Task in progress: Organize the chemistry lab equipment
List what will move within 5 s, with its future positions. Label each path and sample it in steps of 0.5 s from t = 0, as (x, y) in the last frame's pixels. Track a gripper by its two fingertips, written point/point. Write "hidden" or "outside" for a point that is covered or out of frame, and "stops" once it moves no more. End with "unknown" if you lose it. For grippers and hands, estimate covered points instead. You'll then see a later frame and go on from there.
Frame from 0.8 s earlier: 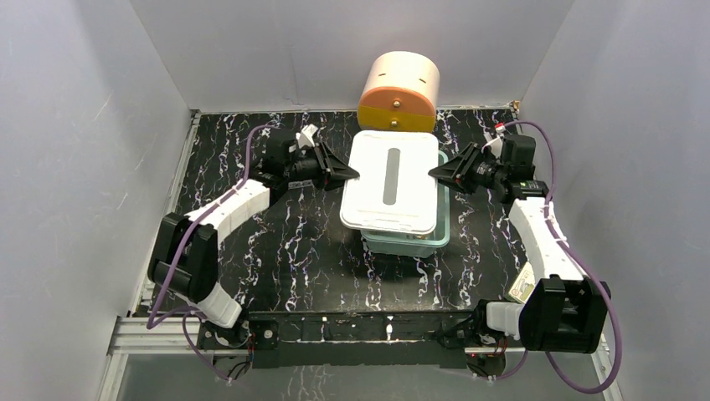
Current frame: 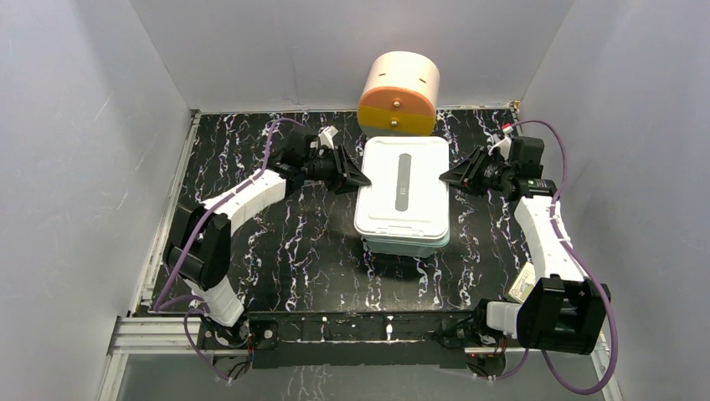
left gripper: (372, 182)/(367, 186) (368, 186)/(363, 193) (370, 187)/(364, 196) (372, 190)/(363, 199) (374, 192)/(363, 200) (373, 192)/(365, 200) (373, 190)/(366, 197) (375, 179)/(365, 186) (363, 162)/(358, 177) (324, 118)/(332, 159) (257, 135)/(275, 182)
right gripper: (439, 176)/(444, 182) (441, 178)/(447, 184) (449, 178)/(456, 186) (445, 182)/(457, 192) (442, 186)/(457, 198) (442, 192)/(455, 201) (442, 190)/(455, 199) (443, 175)/(457, 185) (456, 164)/(460, 180) (492, 126)/(474, 164) (522, 139)/(495, 182)

